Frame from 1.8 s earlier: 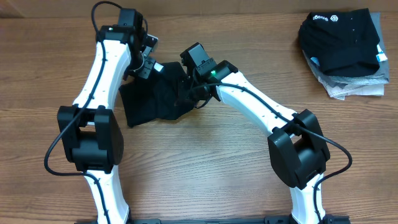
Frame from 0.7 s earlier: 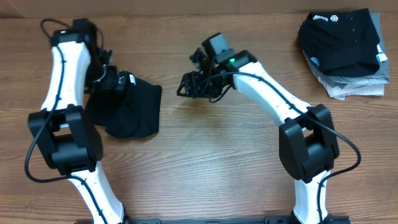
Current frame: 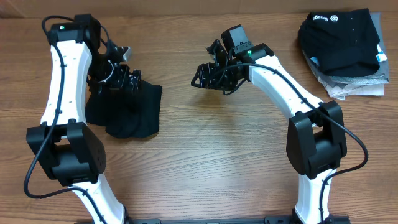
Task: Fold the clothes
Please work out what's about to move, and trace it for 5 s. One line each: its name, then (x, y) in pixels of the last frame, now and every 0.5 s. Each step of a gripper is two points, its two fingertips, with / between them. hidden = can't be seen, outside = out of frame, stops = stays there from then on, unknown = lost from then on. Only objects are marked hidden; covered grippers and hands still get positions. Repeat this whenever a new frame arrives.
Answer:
black garment with white tag: (126, 107) (126, 107) (127, 108) (123, 109) (120, 110) (119, 111) (119, 111) (119, 111) (119, 111) (122, 110) (157, 100)
robot's left gripper: (114, 93)/(141, 92) (117, 93)/(128, 93) (123, 104)/(123, 104) (95, 109)/(95, 109) (91, 110)/(91, 110) (77, 118)/(106, 111) (52, 79)/(85, 68) (54, 79)/(86, 67) (63, 90)/(95, 79) (92, 114)/(118, 106) (128, 98)/(154, 94)
robot's right gripper: (193, 85)/(209, 88) (193, 85)/(210, 88) (193, 85)/(210, 87) (190, 88)/(205, 90) (164, 97)/(180, 95) (153, 101)/(173, 101) (141, 111)/(160, 112) (153, 111)/(173, 107) (152, 102)/(178, 95) (192, 57)/(219, 58) (194, 60)/(221, 63)

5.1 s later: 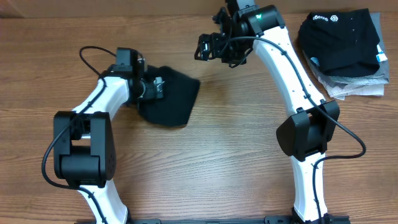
black garment with white tag: (166, 97) (181, 87) (180, 87) (177, 87) (182, 85) (218, 62) (273, 20) (322, 11) (340, 38) (344, 44) (343, 42)
robot's left gripper: (136, 95)/(162, 90) (157, 89)/(177, 75) (132, 78)/(159, 70) (119, 74)/(148, 70) (118, 75)/(147, 71) (117, 75)/(146, 71) (117, 75)/(146, 71) (117, 75)/(146, 71) (119, 74)/(148, 70) stops
robot's right gripper: (197, 59)/(224, 63) (221, 51)/(246, 64) (204, 69)/(226, 84) (183, 82)/(205, 95) (189, 93)/(191, 94) (234, 55)/(236, 56) (290, 2)/(292, 3) outside (366, 29)/(374, 42) (357, 34)/(378, 54) (337, 23)/(361, 36)

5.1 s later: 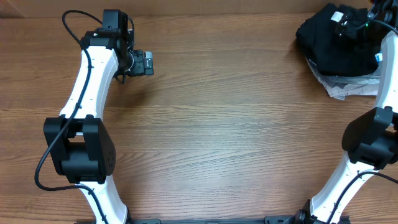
robot's left gripper: (120, 73)/(149, 69) (120, 71)/(149, 67) (120, 71)/(149, 67) (120, 71)/(149, 67) (120, 71)/(149, 67) (120, 71)/(149, 67) (120, 71)/(149, 67) (120, 71)/(149, 67) (120, 71)/(149, 67) (118, 73)/(148, 69) (81, 31)/(121, 27)
robot's right gripper: (336, 27)/(362, 41) (354, 20)/(383, 39) (342, 27)/(368, 50) (318, 30)/(341, 53) (296, 21)/(330, 25) (282, 56)/(315, 49) (293, 114)/(324, 111) (288, 125)/(317, 126) stops

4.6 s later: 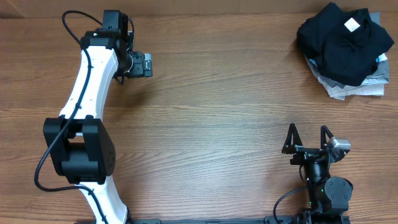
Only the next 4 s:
robot's left gripper: (117, 75)/(147, 71) (72, 38)/(114, 34) (86, 118)/(121, 113) (93, 136)/(126, 130) stops

